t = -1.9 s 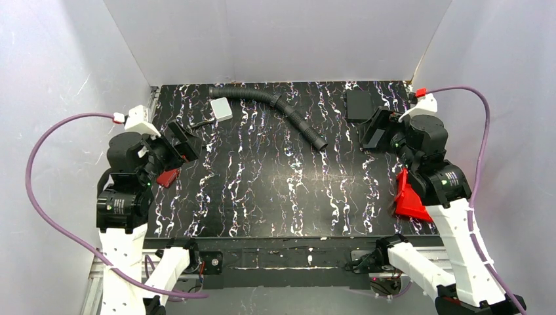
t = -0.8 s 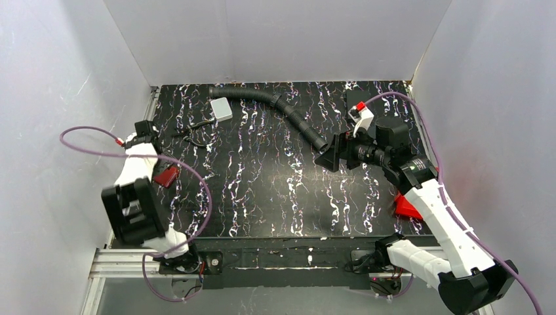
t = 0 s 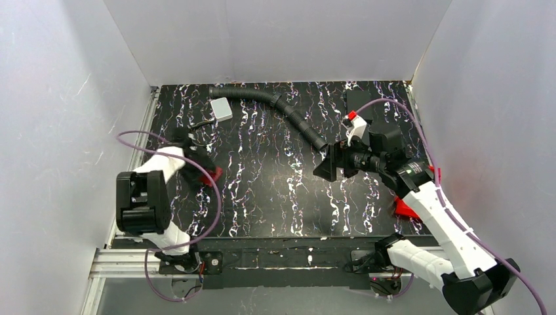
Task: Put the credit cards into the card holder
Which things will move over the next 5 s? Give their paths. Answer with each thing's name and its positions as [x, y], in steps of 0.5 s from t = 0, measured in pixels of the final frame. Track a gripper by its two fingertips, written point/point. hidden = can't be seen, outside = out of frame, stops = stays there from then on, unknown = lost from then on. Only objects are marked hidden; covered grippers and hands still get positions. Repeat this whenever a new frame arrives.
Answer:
red card holder: [208, 176] [224, 174] [228, 173] [227, 173] [229, 172] [253, 181] [295, 173] [300, 173] hidden hidden hidden
robot's left gripper: [202, 183]/[215, 173] [215, 181]/[238, 171] [166, 179]/[187, 160] [179, 184]/[198, 165] [181, 180]/[201, 162] [210, 185]/[229, 171] [216, 191]/[234, 177] [212, 182]/[232, 171] [210, 185]/[233, 177] [211, 184]/[234, 177] [216, 186]/[238, 177]
robot's right gripper: [314, 171]/[331, 163] [294, 187]/[311, 180] [243, 195]/[253, 174] [224, 180]/[233, 159] [231, 177]/[235, 171] [251, 180]/[255, 179] [290, 168]/[301, 169] [290, 169]/[310, 163] [290, 170]/[310, 164] [288, 174]/[309, 169] [281, 175]/[293, 174]

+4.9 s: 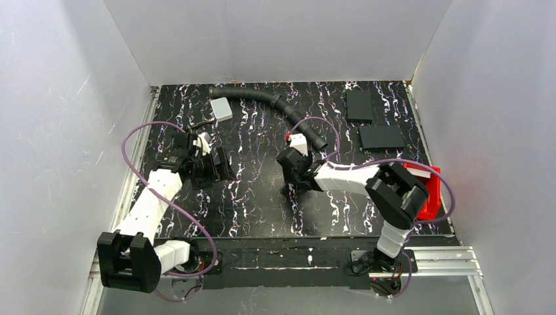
robot's left gripper: [213, 185]/[236, 178] [221, 188]/[242, 178] [235, 193]/[253, 180] [257, 192]/[264, 186] [272, 184]/[277, 180] [281, 177]/[286, 173] [288, 168]/[294, 163] [254, 167]/[273, 159] [254, 181]/[264, 178] [260, 186]/[264, 184] [263, 188]/[267, 186]
robot's right gripper: [290, 173]/[304, 171] [286, 175]/[295, 177] [284, 179]/[295, 176] [289, 177]/[290, 176] [293, 174]/[295, 174] [287, 176]/[289, 176] [287, 184]/[293, 186] [292, 180]/[305, 183] [285, 179]/[293, 183] [283, 179]/[289, 183] [276, 181]/[280, 184]

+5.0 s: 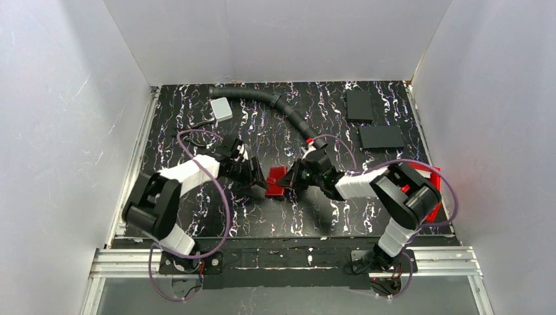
red card holder: [276, 183] [271, 175] [267, 171] [265, 172] [265, 174] [265, 174] [265, 173] [264, 167] [273, 155] [281, 155] [274, 168]
robot's left gripper: [255, 194]/[268, 187] [253, 178]/[265, 174] [250, 174]/[259, 172] [249, 174]/[262, 171] [251, 174]/[264, 170] [258, 174]/[265, 172] [255, 172]/[262, 170] [254, 172]/[256, 171] [230, 174]/[244, 172] [251, 177]/[267, 171] [255, 179]/[256, 179]
robot's right gripper: [279, 182]/[279, 182] [274, 169]/[274, 169] [267, 173]/[267, 173] [266, 174]/[266, 174] [265, 176]/[265, 176] [266, 177]/[266, 177] [266, 174]/[266, 174] [266, 168]/[266, 168] [282, 148]/[282, 148] [278, 167]/[278, 167] [275, 168]/[275, 168]

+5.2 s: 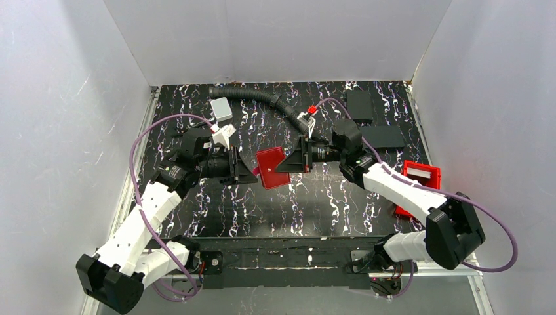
red card holder: [273, 168] [255, 188] [251, 198] [256, 201] [262, 203] [269, 201] [277, 200] [284, 198] [280, 200] [276, 201] [275, 202]
robot's left gripper: [255, 179]/[257, 179] [254, 187]/[255, 187] [258, 198]/[258, 197] [263, 197]/[264, 196] [262, 199]/[263, 199] [262, 200]/[262, 200] [261, 203]/[261, 202] [270, 195]/[271, 195] [259, 207]/[261, 205] [242, 201]/[255, 195] [261, 190]/[264, 188]
robot's right gripper: [275, 168]/[275, 168] [267, 183]/[272, 183] [273, 191]/[282, 190] [278, 196]/[288, 197] [275, 198]/[282, 199] [268, 206]/[271, 207] [267, 207]/[267, 207] [277, 197]/[277, 197] [273, 200]/[276, 200] [263, 206]/[270, 205] [264, 206]/[268, 206]

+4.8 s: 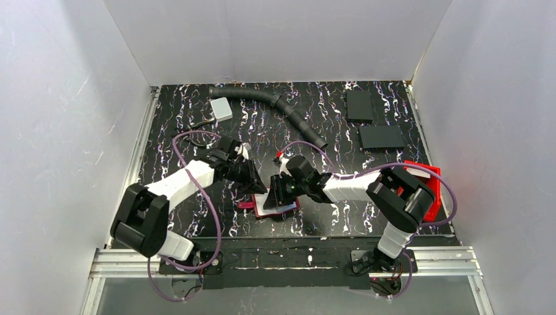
robot's left gripper: [264, 192]/[266, 190] [261, 201]/[263, 200] [260, 203]/[262, 202] [260, 203]/[262, 202] [257, 204]/[259, 203] [258, 189]/[261, 187] [262, 204]/[264, 203] [260, 210]/[261, 209] [258, 210]/[260, 209] [265, 196]/[268, 195] [268, 193]/[270, 192]
robot's right gripper: [264, 206]/[268, 205] [274, 196]/[287, 193] [284, 193]/[297, 193] [273, 200]/[283, 200] [263, 205]/[272, 205] [266, 208]/[268, 208] [273, 209]/[276, 209] [278, 205]/[283, 204] [278, 196]/[284, 195] [280, 193]/[286, 192] [271, 203]/[271, 203]

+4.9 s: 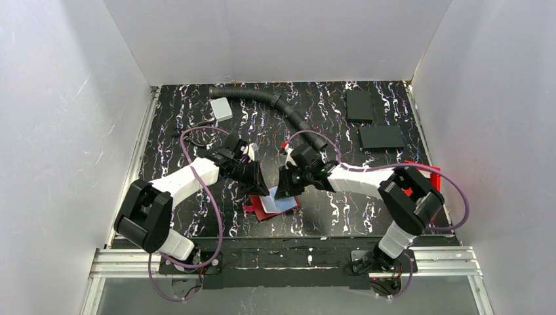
robot's left gripper: [266, 194]/[269, 193] [271, 193]/[273, 192] [265, 205]/[266, 205] [264, 205]/[267, 203] [267, 195]/[272, 193] [269, 191]/[276, 188] [270, 194]/[277, 191] stops
robot's right gripper: [275, 197]/[276, 197] [270, 206]/[270, 206] [272, 203]/[274, 202] [277, 202]/[280, 201] [283, 186]/[289, 185] [316, 159]/[331, 158] [404, 150]/[423, 169] [411, 160]/[422, 182] stops

